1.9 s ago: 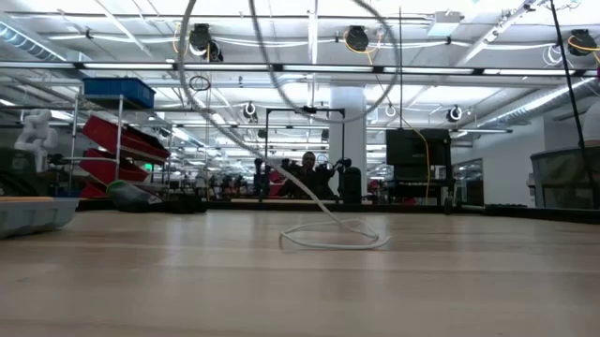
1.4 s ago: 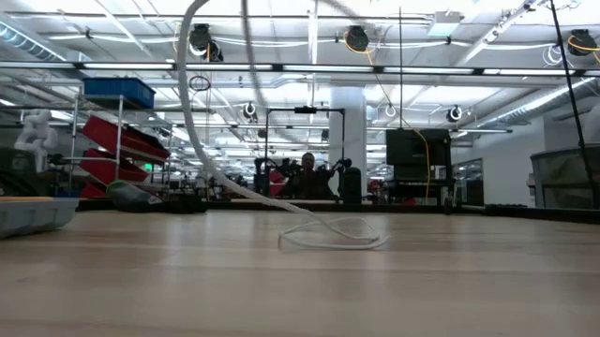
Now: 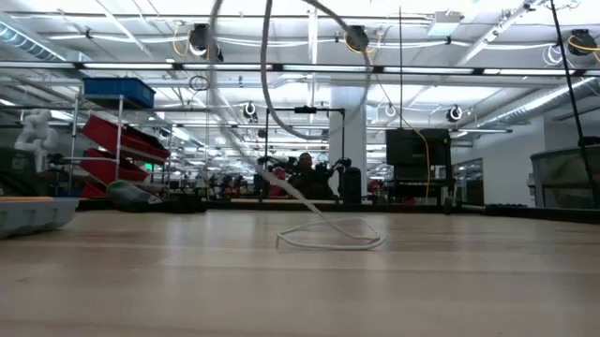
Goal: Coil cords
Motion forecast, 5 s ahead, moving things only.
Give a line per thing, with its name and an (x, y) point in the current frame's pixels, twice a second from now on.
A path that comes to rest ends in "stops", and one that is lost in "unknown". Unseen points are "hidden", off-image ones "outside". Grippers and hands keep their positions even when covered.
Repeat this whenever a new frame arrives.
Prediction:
white cord: (281, 131) (361, 168) (380, 173) (380, 178) (225, 234) (197, 215) (182, 226) (167, 237) (165, 234) (167, 224) (169, 217)

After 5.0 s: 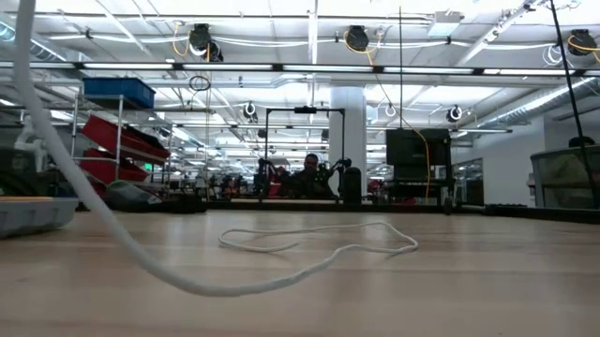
white cord: (169, 217) (171, 219) (166, 232) (257, 262) (315, 241) (395, 208) (383, 191) (357, 181) (347, 175) (340, 169) (342, 169)

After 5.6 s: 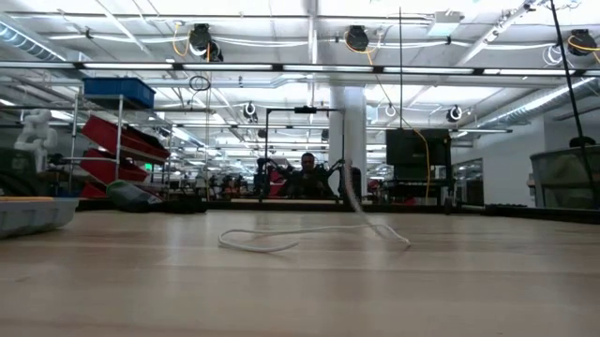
white cord: (345, 170) (344, 168) (343, 168) (360, 170) (376, 172) (398, 174) (412, 178) (398, 183) (375, 178) (363, 176) (355, 171)

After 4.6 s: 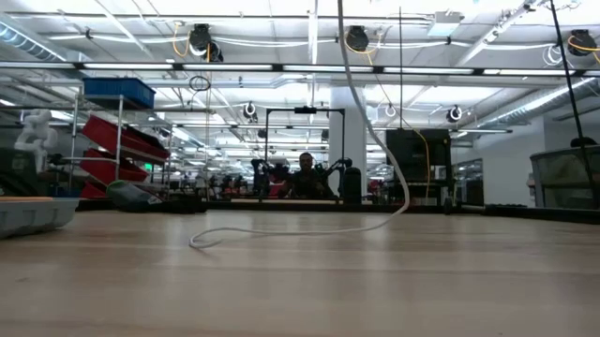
white cord: (361, 176) (353, 170) (348, 168) (333, 168) (333, 165) (336, 164) (340, 164) (350, 166) (371, 172) (412, 226) (373, 254)

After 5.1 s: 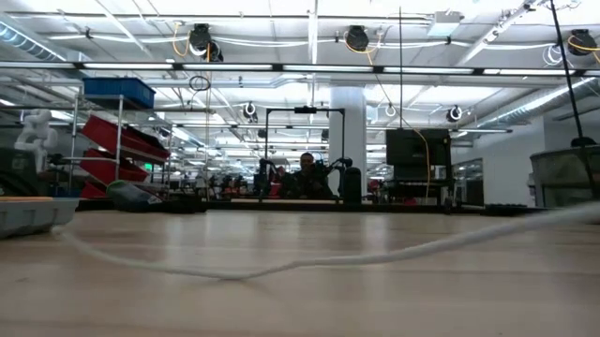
white cord: (361, 257) (443, 201) (453, 173) hidden hidden (167, 167) (265, 175) (337, 197) (368, 217) (304, 221) (264, 237)

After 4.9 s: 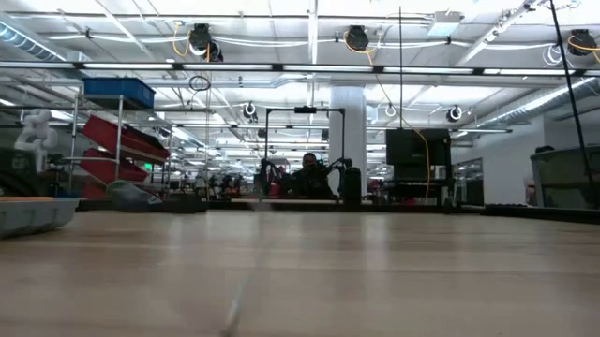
white cord: (253, 225) (281, 242) (299, 220) (336, 236) (331, 237) (326, 230) (328, 222) (338, 218) (386, 215) (539, 154) (445, 136)

